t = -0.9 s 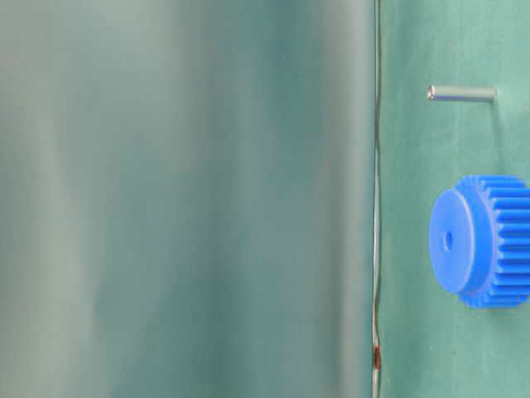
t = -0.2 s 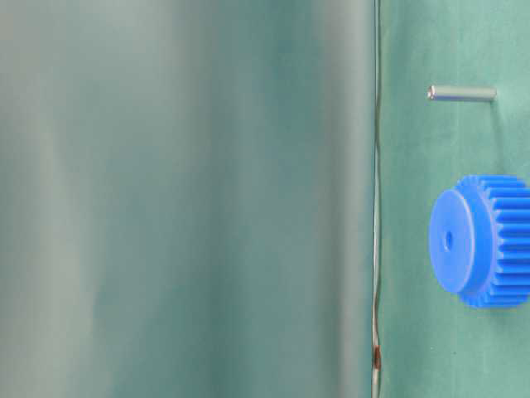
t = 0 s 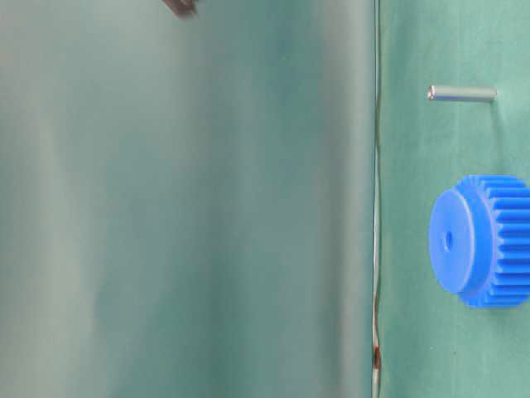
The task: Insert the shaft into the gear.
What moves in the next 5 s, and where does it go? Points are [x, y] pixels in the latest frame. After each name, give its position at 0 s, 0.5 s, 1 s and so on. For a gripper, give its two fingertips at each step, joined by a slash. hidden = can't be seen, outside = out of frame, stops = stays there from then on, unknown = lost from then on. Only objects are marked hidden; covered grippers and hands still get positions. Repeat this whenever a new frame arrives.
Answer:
silver metal shaft: [462, 94] [462, 94] [462, 94] [462, 94] [461, 95] [421, 100] [369, 108] [368, 221] [393, 233] [421, 240] [443, 240]
black robot gripper: [190, 15]/[183, 15] [353, 83]/[324, 91] [437, 92]/[401, 95] [448, 96]/[433, 96] [445, 96]/[437, 95] [404, 100]/[396, 100] [350, 106]/[343, 105] [349, 221]/[342, 218] [374, 234]/[366, 231] [403, 243]/[395, 239] [425, 242]/[418, 239]

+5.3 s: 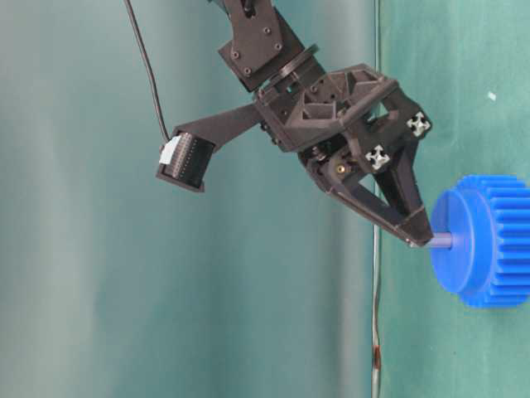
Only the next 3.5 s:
silver metal shaft: [443, 240] [462, 241] hidden hidden [468, 242] stops
black robot gripper: [425, 243]/[417, 239] [445, 245]/[437, 241] [448, 246]/[426, 238] [436, 246]/[402, 235] [349, 215]/[323, 209] [243, 149]/[232, 151] outside outside

